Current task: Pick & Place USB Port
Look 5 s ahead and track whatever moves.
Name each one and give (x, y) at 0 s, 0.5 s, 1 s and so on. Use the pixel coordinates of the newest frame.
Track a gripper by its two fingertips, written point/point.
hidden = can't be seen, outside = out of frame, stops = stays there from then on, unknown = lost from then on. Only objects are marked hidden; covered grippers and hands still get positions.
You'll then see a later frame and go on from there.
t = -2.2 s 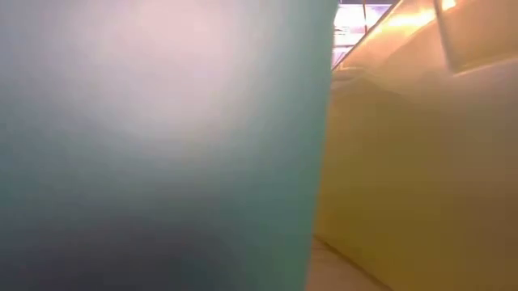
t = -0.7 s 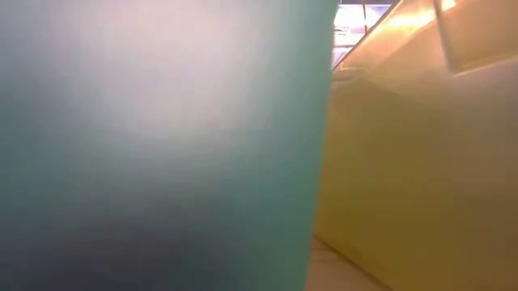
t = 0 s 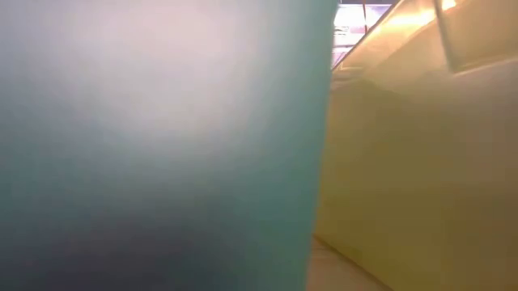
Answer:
small dark USB adapter: hidden hidden hidden hidden hidden hidden (346, 152) (346, 152) (364, 156) (370, 158) (371, 158)

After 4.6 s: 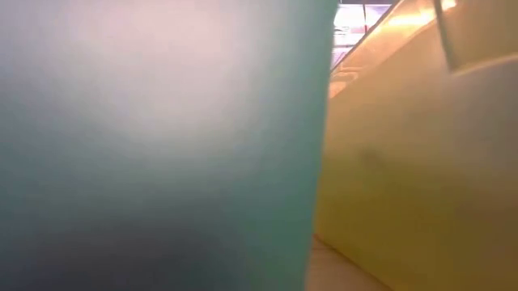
yellow translucent bin: (426, 148) (427, 148) (428, 149) (428, 149) (428, 149) (424, 148) (416, 147) stops
black robot gripper: outside outside (388, 53)/(417, 44) (359, 65)/(384, 61) (323, 82)/(344, 81) (316, 91)/(339, 91) (296, 90)/(321, 90) outside outside outside outside

